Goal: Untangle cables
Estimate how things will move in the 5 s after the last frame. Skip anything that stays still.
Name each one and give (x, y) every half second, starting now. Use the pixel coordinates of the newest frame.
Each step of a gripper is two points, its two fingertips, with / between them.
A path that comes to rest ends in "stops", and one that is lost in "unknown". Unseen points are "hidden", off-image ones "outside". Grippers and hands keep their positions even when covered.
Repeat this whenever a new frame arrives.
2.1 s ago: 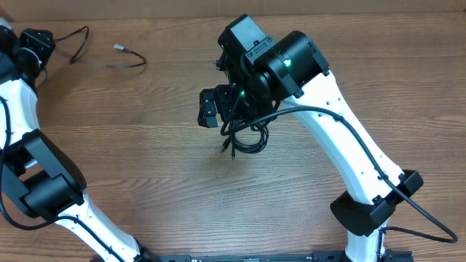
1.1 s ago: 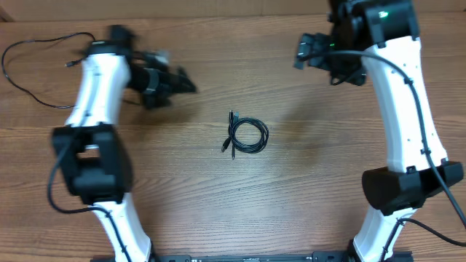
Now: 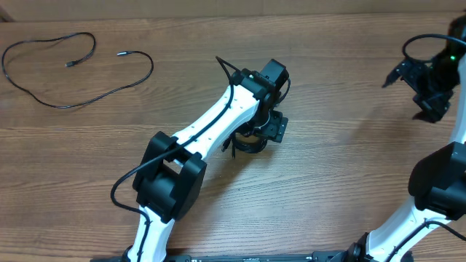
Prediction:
kinked black cable: (246, 135) (246, 135) (246, 135) (247, 137) (247, 137) (247, 137) (249, 133) (255, 124) (272, 82) (261, 101) (250, 120)
thin looped black cable: (248, 135) (248, 135) (248, 135) (249, 137) (249, 137) (249, 137) (251, 133) (257, 125) (275, 91) (266, 106) (257, 121)
robot's left gripper: (251, 133)/(277, 139) (255, 134)/(273, 139) (263, 140)/(263, 140) (260, 132)/(268, 134) (252, 136)/(271, 142) (258, 133)/(275, 138) (266, 137)/(266, 137) (267, 116)/(267, 116) (271, 50)/(271, 50) (275, 76)/(276, 76) (247, 80)/(248, 80)
robot's right gripper: (384, 90)/(413, 117) (381, 89)/(409, 116) (387, 68)/(414, 95) stops

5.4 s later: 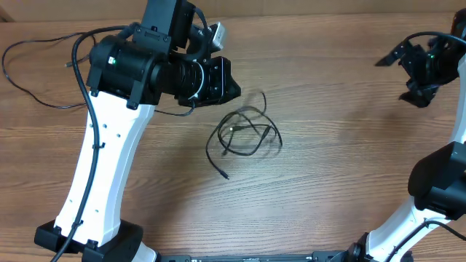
kinked black cable: (242, 135) (239, 138) (237, 141) (234, 136) (232, 100) (231, 66) (250, 70) (255, 74) (270, 67) (266, 78) (259, 76)
thin looped black cable: (250, 132) (253, 142) (255, 151) (257, 159) (254, 159) stops
robot's left gripper: (236, 93)/(238, 93) (213, 91)/(221, 89) (147, 97)/(186, 75) (125, 107)/(163, 81) (133, 108)/(171, 82) (144, 109)/(183, 86) (198, 93)/(234, 94) (247, 82)/(264, 100) (251, 66)/(266, 91) (256, 62)/(266, 76) (260, 67)/(264, 72)
robot's right gripper: (374, 67)/(396, 95) (293, 91)/(323, 101) (268, 127)/(300, 124) (245, 159)/(264, 149) (234, 122)/(234, 122) (241, 15)/(241, 15) outside outside outside outside outside

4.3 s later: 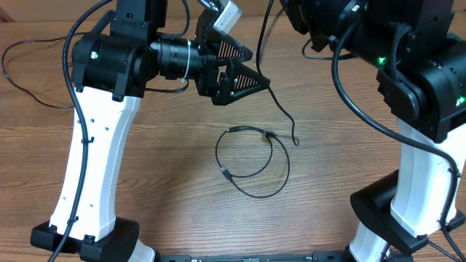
kinked black cable: (275, 80) (254, 76) (267, 77) (264, 77) (260, 78) (256, 83) (251, 87) (238, 81) (164, 94) (81, 107) (48, 119)
robot's left gripper: (252, 57)/(268, 82) (259, 65)/(264, 73) (260, 66)/(264, 72) (261, 68)/(264, 72) (262, 68)/(264, 71) (262, 69)/(263, 70) (253, 68)/(253, 68) (232, 60)/(232, 60) (132, 54)/(132, 54) (36, 74)/(36, 73) (13, 93)/(13, 93)
robot's right gripper: outside outside outside outside outside outside outside/(302, 20) (300, 3)/(337, 38) (288, 25)/(331, 47) (285, 31)/(329, 52) (285, 31)/(329, 52)

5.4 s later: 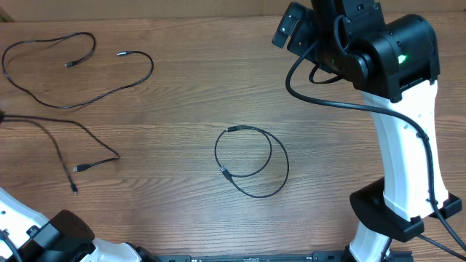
kinked black cable: (60, 142) (13, 137) (25, 156) (47, 154) (58, 157) (60, 159) (65, 160) (70, 162) (73, 162) (73, 158) (74, 151)
robot's left gripper: (1, 115)/(2, 115) outside outside (49, 126)/(50, 126) (75, 121)/(75, 121) (96, 139)/(96, 139) (91, 143)/(122, 126) (51, 153)/(75, 123) (35, 198)/(50, 164) (52, 202)/(64, 172) (56, 182)/(58, 177)

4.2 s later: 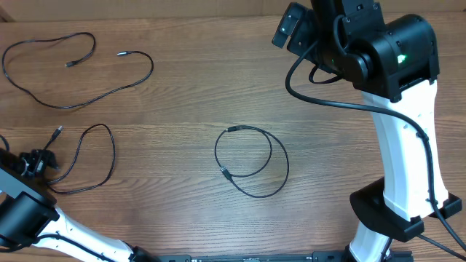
kinked black cable: (73, 162) (74, 155) (74, 149) (75, 143) (75, 143) (75, 143) (76, 143) stops
robot's left gripper: (43, 202)/(58, 169) (56, 188)/(60, 178) (59, 172)/(60, 170) (61, 170)/(62, 167) (38, 166)/(44, 147) (84, 128)/(99, 110) (114, 116)/(132, 109) (124, 117)/(135, 113) (120, 118)/(131, 114) (116, 117)/(123, 115) (125, 123)/(127, 123)

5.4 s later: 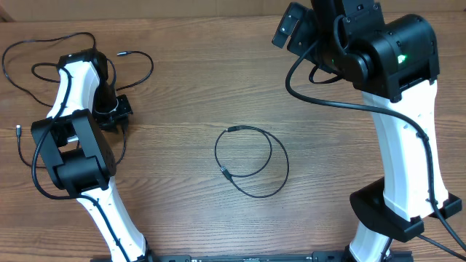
thin looped black cable: (253, 159) (253, 159) (253, 159) (253, 159) (253, 159) (253, 159) (253, 159) (253, 159) (252, 159) (244, 151) (244, 149)
robot's left gripper: (120, 133)/(127, 130) (110, 114)/(130, 106) (175, 105)/(202, 100) (208, 121)/(238, 124) (185, 126)/(218, 124) (144, 123)/(190, 122) (135, 125)/(182, 123) (134, 125)/(182, 123) (134, 125)/(182, 123) (144, 124)/(190, 122) (147, 115)/(192, 110)
robot's right gripper: (285, 31)/(329, 52) (285, 31)/(329, 52) (285, 31)/(329, 52) (284, 31)/(327, 52) (283, 48)/(329, 54) (291, 70)/(333, 78) (275, 126)/(310, 131) (268, 155)/(297, 158) (282, 154)/(283, 154) (258, 141)/(258, 141) (232, 107)/(232, 107)

